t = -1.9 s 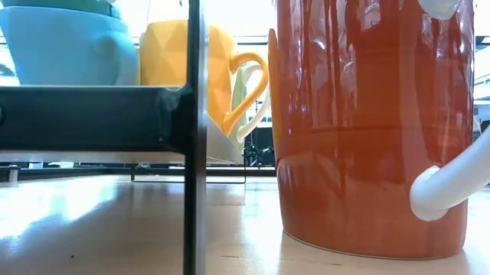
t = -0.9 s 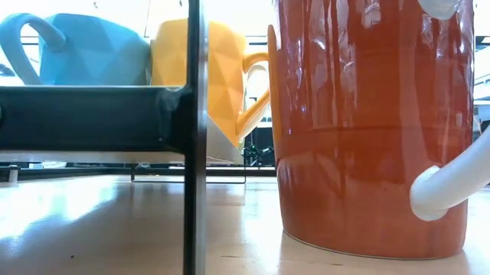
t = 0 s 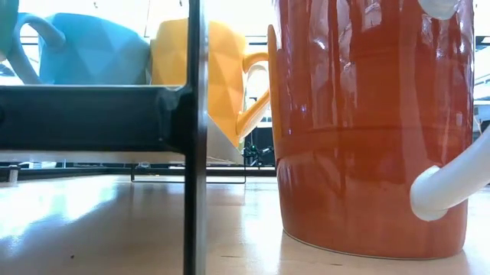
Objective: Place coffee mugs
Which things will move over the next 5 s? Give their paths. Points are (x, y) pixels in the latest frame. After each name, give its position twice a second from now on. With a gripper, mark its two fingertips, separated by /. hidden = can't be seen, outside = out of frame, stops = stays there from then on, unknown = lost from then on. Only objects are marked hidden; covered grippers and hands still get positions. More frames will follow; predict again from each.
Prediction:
dark teal mug: (2, 19) (2, 42) (2, 43) (2, 45) hidden hidden (2, 53) stops
white mug: hidden (1, 3) hidden hidden (2, 19) (6, 14) (9, 10) (9, 16) stops

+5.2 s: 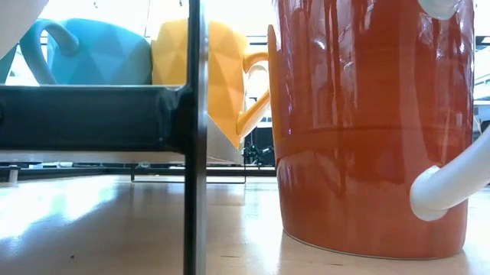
red mug with white handle: (377, 121) (377, 121) (377, 121) (377, 121) (377, 121) (383, 115) (400, 100) (401, 75) (339, 9) (242, 0) (196, 11)
right gripper: outside outside outside outside (413, 42)/(413, 18) (416, 39)/(416, 24) (421, 32)/(421, 17) (425, 27)/(425, 11) outside outside outside

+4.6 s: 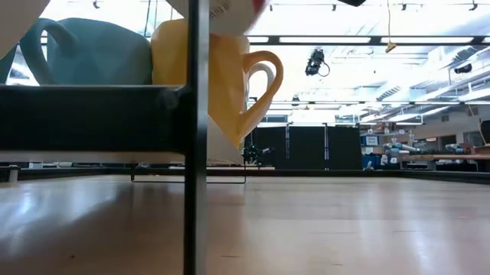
dark teal mug: (2, 53) (2, 44) (2, 34) (0, 31) stops
red mug with white handle: (222, 0) (189, 13) (157, 27) (163, 41) (167, 46) (151, 46) (132, 46) (126, 46) stops
right gripper: outside outside (207, 8)/(203, 0) (207, 11)/(203, 2) (207, 11)/(203, 2) (207, 14)/(191, 0) (211, 15)/(188, 0) outside outside outside outside

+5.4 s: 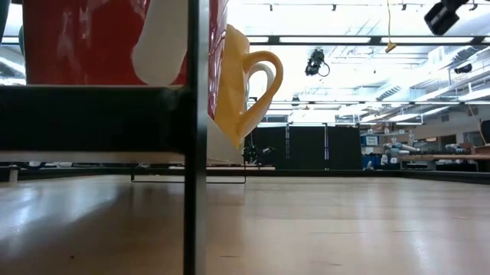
right gripper: outside outside (403, 27)/(420, 4) (384, 56)/(396, 40) (376, 79)/(384, 68) stops

